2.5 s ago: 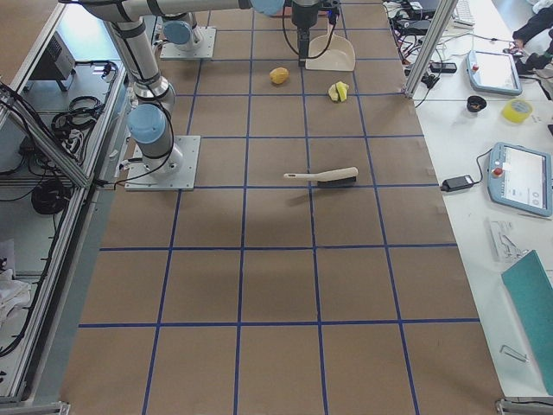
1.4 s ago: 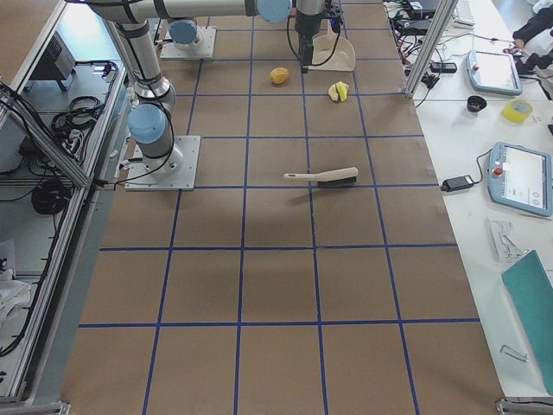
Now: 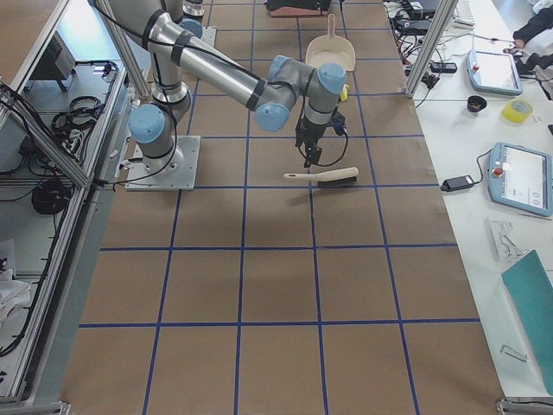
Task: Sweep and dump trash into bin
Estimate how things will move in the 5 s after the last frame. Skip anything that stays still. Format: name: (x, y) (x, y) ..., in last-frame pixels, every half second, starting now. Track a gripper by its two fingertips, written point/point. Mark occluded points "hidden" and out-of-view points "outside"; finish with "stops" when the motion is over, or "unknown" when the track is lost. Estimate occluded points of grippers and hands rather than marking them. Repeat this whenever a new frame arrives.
beige hand brush with black bristles: (328, 177) (328, 177) (329, 177) (330, 175) (331, 155) (330, 124) (330, 93) (320, 81) (303, 82) (287, 84) (276, 87)
beige dustpan: (330, 51) (330, 51) (333, 52) (342, 54) (343, 57) (340, 59) (336, 61) (329, 60) (319, 57) (310, 54) (299, 53)
yellow sponge piece: (339, 91) (339, 91) (339, 91) (339, 91) (337, 86) (335, 80) (334, 73) (328, 67) (319, 62) (310, 57) (298, 54)
robot's left gripper: (322, 18)/(340, 14) (323, 27)/(340, 23) (325, 30)/(339, 27) (333, 32)/(340, 30) (334, 37)/(341, 36) (328, 39)/(334, 39) (330, 39)/(337, 39) (331, 40)/(338, 40) (331, 36)/(338, 36) (319, 29)/(325, 30) (300, 29)/(306, 30)
robot's right gripper: (298, 149)/(306, 168) (293, 167)/(298, 186) (290, 171)/(293, 186) (292, 176)/(293, 182) (300, 151)/(300, 157) (293, 117)/(293, 121) (298, 95)/(299, 100) (297, 63)/(298, 68) (290, 62)/(291, 66) (256, 61)/(255, 65) (243, 69)/(240, 72)

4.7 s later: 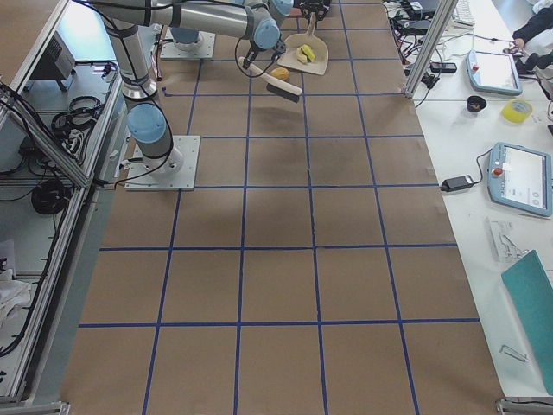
beige hand brush with black bristles: (278, 85) (274, 90) (288, 73) (297, 62) (302, 55) (282, 64) (274, 68) (282, 66) (289, 64) (291, 63) (305, 73)
beige dustpan: (305, 53) (293, 53) stops
yellow sponge piece: (305, 54) (292, 54) (292, 56) (293, 57) (294, 57) (298, 57) (300, 57) stops
robot's left gripper: (309, 29)/(315, 30) (295, 30)/(301, 31) (293, 31)/(300, 32) (295, 31)/(301, 32) (298, 30)/(304, 31) (301, 29)/(307, 29) (295, 32)/(302, 32) stops
robot's right gripper: (247, 64)/(244, 68) (244, 71)/(240, 74) (261, 61)/(258, 64) (274, 45)/(271, 48) (272, 43)/(269, 46) (250, 52)/(248, 54) (232, 60)/(231, 62) (249, 55)/(247, 58) (262, 51)/(261, 54) (256, 53)/(255, 56) (256, 58)/(255, 60)

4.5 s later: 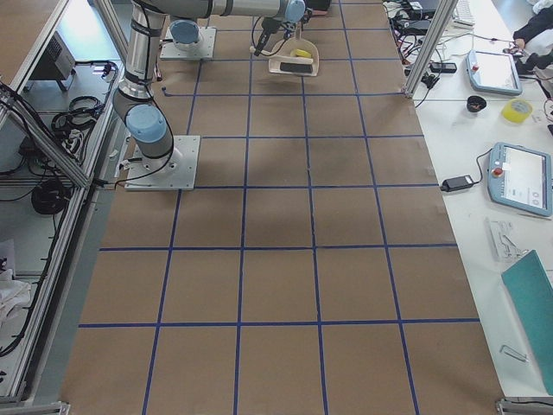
beige hand brush with black bristles: (290, 62) (304, 72) (318, 83) (340, 127) (338, 167) (339, 174) (337, 174) (335, 175) stops
beige dustpan: (295, 55) (295, 54) (295, 53) (312, 29) (327, 5) (318, 0) hidden hidden hidden hidden hidden
yellow sponge piece: (301, 55) (303, 56) (306, 56) (321, 30) (332, 4) hidden hidden hidden hidden hidden hidden
orange potato-like lump: hidden hidden (302, 64) hidden (336, 9) hidden hidden hidden hidden hidden hidden
robot's left gripper: (295, 32)/(302, 32) (294, 34)/(301, 34) (298, 32)/(304, 32) (312, 10)/(319, 10) outside outside outside outside outside outside outside
robot's right gripper: (257, 53)/(256, 56) (255, 57)/(254, 60) (283, 78)/(283, 82) (302, 122)/(302, 127) (298, 164)/(298, 170) (300, 173)/(301, 179) (298, 173)/(299, 178) (298, 172)/(298, 178) (301, 164)/(302, 181) (312, 142)/(315, 162) (311, 104)/(312, 124)

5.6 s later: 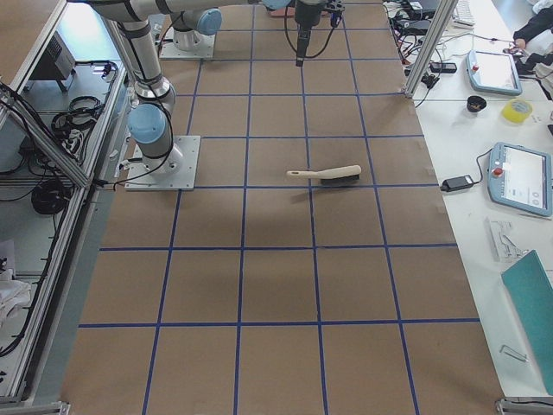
robot's left gripper: outside outside outside outside outside (328, 13)/(334, 13) (328, 24)/(335, 25) stops
robot's right gripper: (302, 51)/(299, 66) (309, 32)/(309, 48) (305, 28)/(306, 45) (297, 31)/(297, 48) (300, 34)/(300, 51) (301, 37)/(301, 53) (302, 37)/(302, 53) stops

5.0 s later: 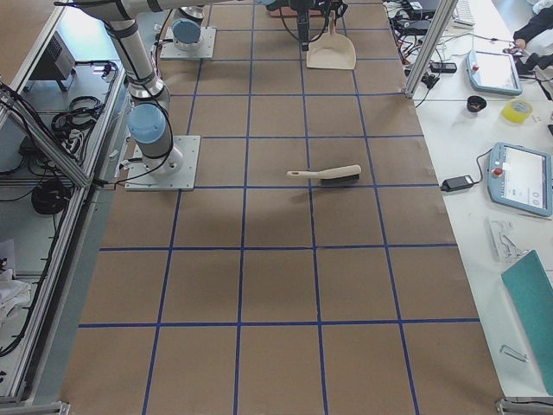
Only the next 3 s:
robot's left gripper: (327, 28)/(334, 28) (327, 27)/(333, 26) (325, 23)/(335, 23) (328, 11)/(339, 13) outside outside outside

